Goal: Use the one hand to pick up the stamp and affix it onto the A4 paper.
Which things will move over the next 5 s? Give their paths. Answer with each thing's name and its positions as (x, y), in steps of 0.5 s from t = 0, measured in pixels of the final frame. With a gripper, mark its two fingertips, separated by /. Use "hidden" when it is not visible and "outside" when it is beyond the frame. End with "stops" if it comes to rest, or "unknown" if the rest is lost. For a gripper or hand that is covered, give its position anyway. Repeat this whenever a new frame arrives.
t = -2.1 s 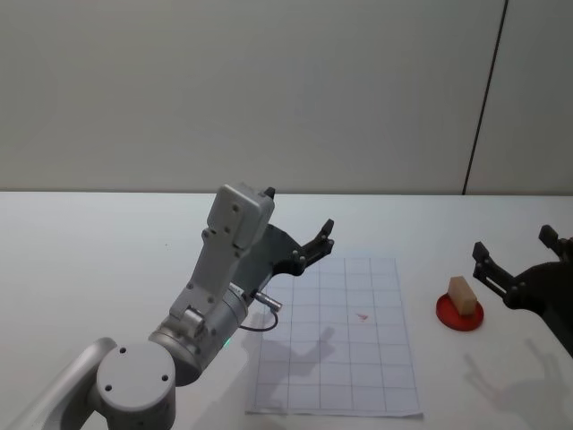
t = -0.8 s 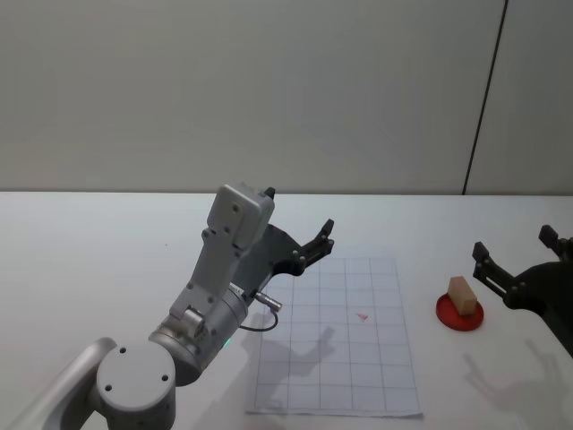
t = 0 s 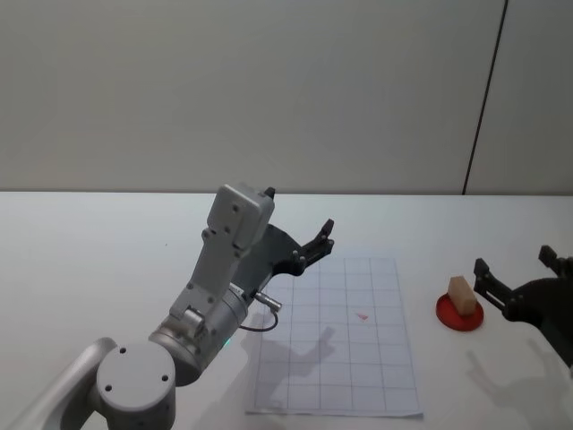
robot's right gripper: (477, 265)/(538, 252) (478, 273)/(539, 267) (462, 268)/(522, 265) (453, 273)/(511, 271) (448, 280)/(504, 280) (443, 282)/(499, 284) (439, 285)/(494, 286) (437, 286)/(492, 288) (440, 287)/(486, 288) (451, 288)/(473, 289) (456, 288)/(469, 289)

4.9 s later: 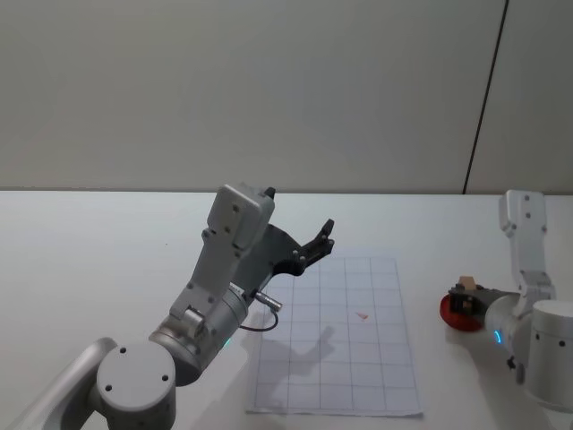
wooden stamp: (467, 296) (467, 296) (470, 291) (476, 291) (474, 295) (469, 300) (466, 306) (466, 308) (461, 296) (457, 284) (441, 278)
robot's right gripper: (456, 288)/(469, 289) (456, 288)/(469, 289) (459, 284)/(471, 284) (465, 285)/(478, 285) (464, 289)/(476, 288) (458, 295)/(470, 294) (455, 304)/(467, 302) (455, 309)/(467, 308) (454, 305)/(467, 304) (447, 286)/(459, 285) (430, 268)/(442, 265)

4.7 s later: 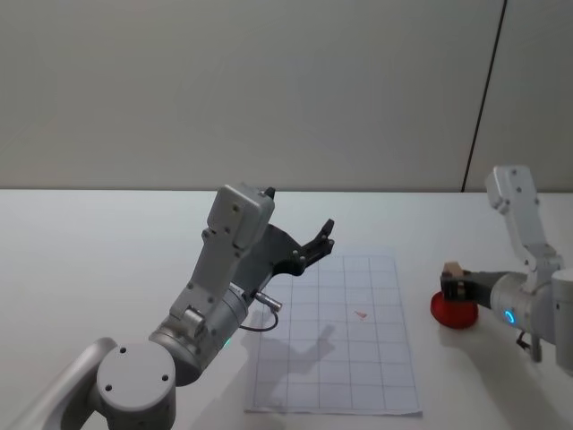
wooden stamp: (456, 279) (431, 277) (406, 274) (384, 288) (364, 299) (351, 305) (343, 309) (338, 313) (337, 315) (338, 315) (343, 314)
robot's right gripper: (443, 276)/(455, 274) (419, 267)/(431, 264) (394, 277)/(404, 271) (374, 292)/(383, 285) (353, 303)/(362, 295) (341, 307)/(349, 299) (332, 311)/(341, 304) (328, 316)/(336, 308) (328, 320)/(336, 313) (330, 320)/(338, 313) (333, 315)/(342, 308)

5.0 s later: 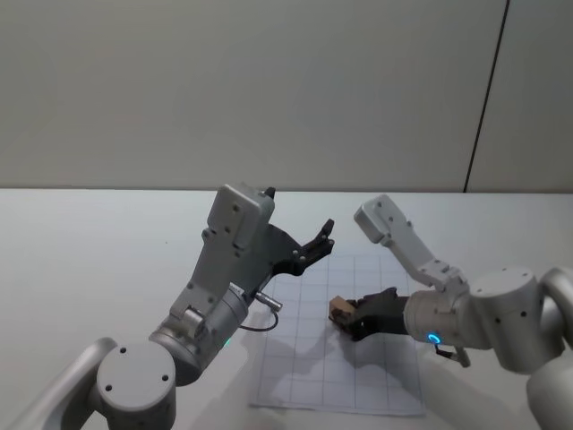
wooden stamp: (343, 314) (364, 303) (386, 291) (407, 280) (435, 282) (463, 283) (471, 286) (466, 292) (462, 295) stops
robot's right gripper: (333, 315)/(342, 308) (336, 290)/(345, 284) (359, 278)/(369, 272) (396, 279)/(408, 275) (436, 274)/(448, 272) (462, 273)/(475, 273) (461, 287)/(474, 287) (456, 293)/(468, 292) (449, 288)/(461, 287) (436, 286)/(468, 284) (422, 278)/(476, 274)

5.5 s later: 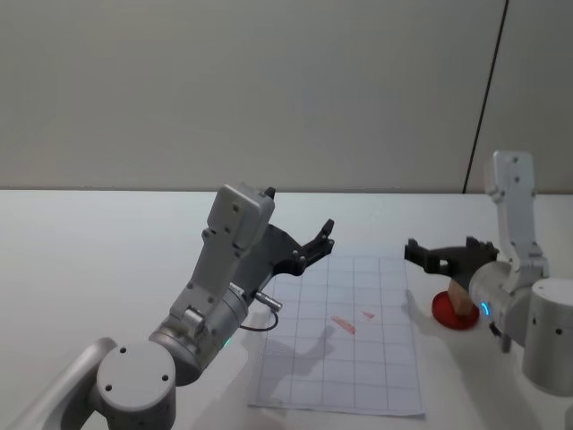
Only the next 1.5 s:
robot's right gripper: (408, 244)/(462, 240) (395, 220)/(449, 216) (391, 212)/(446, 208) (390, 210)/(445, 206)

